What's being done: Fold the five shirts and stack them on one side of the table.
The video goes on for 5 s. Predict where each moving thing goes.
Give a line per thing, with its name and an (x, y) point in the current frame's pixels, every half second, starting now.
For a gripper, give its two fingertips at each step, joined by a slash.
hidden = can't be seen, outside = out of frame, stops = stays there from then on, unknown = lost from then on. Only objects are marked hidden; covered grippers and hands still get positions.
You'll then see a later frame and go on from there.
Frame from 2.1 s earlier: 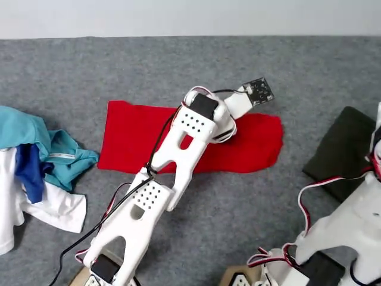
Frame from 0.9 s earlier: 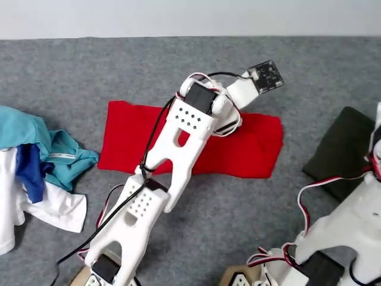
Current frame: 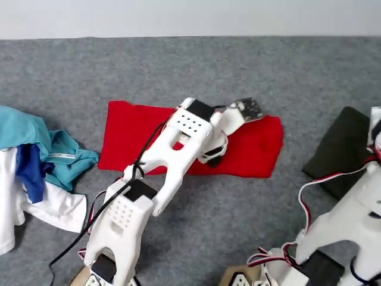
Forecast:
red shirt: (190, 141) (190, 141) (190, 141) (190, 141) (190, 141) (190, 141) (189, 141) (185, 139) (205, 137) (224, 136) (231, 140)
left gripper: (205, 160)/(212, 166) (211, 143)/(218, 149) (213, 136)/(220, 142) (155, 110)/(168, 115) (129, 116)/(144, 120) (115, 131)/(130, 134) (107, 135)/(119, 137) (108, 123)/(114, 124) (176, 117)/(182, 119) (227, 126)/(231, 129) (250, 138)/(255, 143)

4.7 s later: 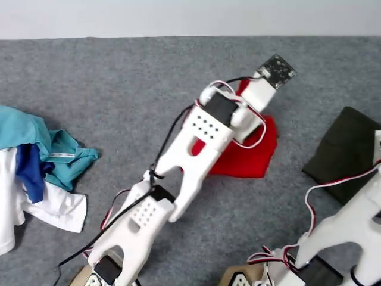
red shirt: (230, 136) (231, 143) (231, 143) (231, 144) (231, 144) (232, 145) (233, 147) (235, 149) stops
left gripper: (242, 131)/(246, 135) (255, 142)/(261, 148) (203, 107)/(214, 113) (140, 81)/(156, 86) (102, 95)/(119, 99) (95, 101)/(111, 104) (88, 106)/(104, 108) (80, 111)/(96, 113) (70, 116)/(85, 117) (59, 121)/(73, 121) (53, 125)/(67, 124)
right gripper: outside outside outside (286, 141)/(301, 143) (226, 120)/(239, 119) (223, 136)/(235, 134) (221, 151)/(231, 149) (218, 166)/(226, 164) (234, 156)/(242, 155) (249, 146)/(258, 145) (260, 139)/(268, 139)

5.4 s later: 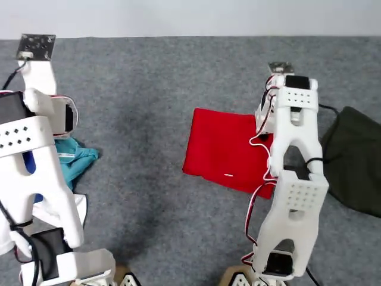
red shirt: (236, 152) (230, 147) (230, 142) (230, 140) (230, 140) (230, 141) (230, 141) (230, 141) (230, 141) (229, 144) (226, 148)
right gripper: (263, 139)/(270, 139) (260, 126)/(267, 126) (260, 121)/(268, 121) (256, 120)/(265, 120) (262, 147)/(272, 147) (270, 168)/(279, 169) (273, 174)/(282, 175) (265, 157)/(276, 159) (248, 143)/(260, 143) (242, 147)/(255, 147) (243, 148)/(255, 149)

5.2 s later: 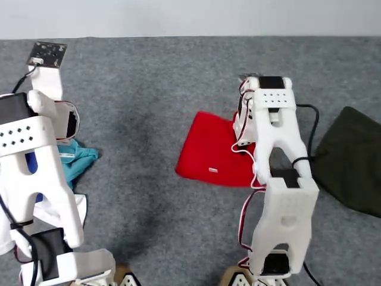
red shirt: (225, 150) (238, 139) (252, 129) (255, 126) (255, 124) (255, 123) (255, 122) (256, 120) (285, 108) (333, 135) (344, 149)
right gripper: (243, 148)/(255, 150) (256, 137)/(268, 135) (269, 125)/(280, 121) (267, 113)/(279, 114) (262, 101)/(274, 109) (256, 105)/(269, 115) (250, 119)/(264, 129) (260, 118)/(266, 122) (288, 102)/(294, 105) (339, 128)/(345, 131) (357, 150)/(363, 153)

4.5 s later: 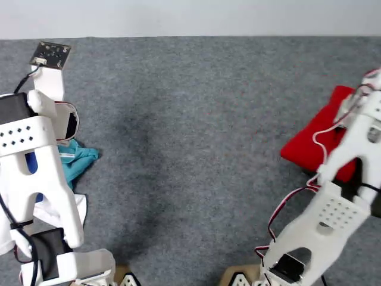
red shirt: (333, 135) (344, 149) (344, 150) (346, 151) (348, 152) (349, 153) (349, 153) (348, 157) stops
left gripper: (56, 131)/(70, 132) (56, 131)/(70, 132) (56, 131)/(70, 132) (56, 131)/(70, 132) (56, 131)/(70, 132) (56, 131)/(70, 132) (56, 131)/(70, 132) (56, 131)/(70, 132) (56, 131)/(70, 132) (32, 139)/(49, 142) (18, 138)/(38, 141)
right gripper: (339, 128)/(345, 131) (357, 150)/(363, 153) (361, 144)/(370, 149) (369, 150)/(377, 155) outside outside outside (363, 184)/(373, 191) (352, 160)/(362, 166) (307, 185)/(318, 190) (298, 203)/(309, 207)

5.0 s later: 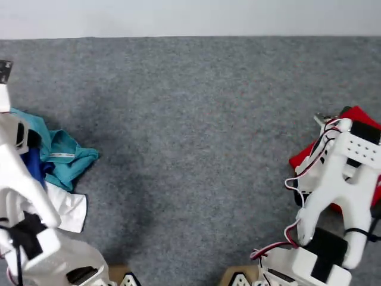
teal printed shirt: (42, 145) (66, 133) (91, 121) (129, 115) (197, 131) (168, 143) (161, 146) (161, 146) (161, 146) (158, 143) (146, 136)
left gripper: (18, 138)/(38, 141) (49, 108)/(64, 110) (80, 77)/(91, 80) (112, 54)/(119, 58) (136, 67)/(144, 71) (108, 101)/(125, 104) (164, 162)/(179, 171) (197, 197)/(209, 208) (201, 201)/(206, 206) (201, 185)/(206, 189) (111, 157)/(116, 161)
right gripper: (298, 203)/(309, 207) (301, 202)/(312, 206) (304, 201)/(315, 205) (304, 202)/(316, 206) (297, 210)/(310, 214) (291, 208)/(304, 212) (293, 209)/(306, 213) (302, 214)/(314, 218) (307, 217)/(318, 221) (307, 217)/(318, 221) (280, 202)/(293, 205)

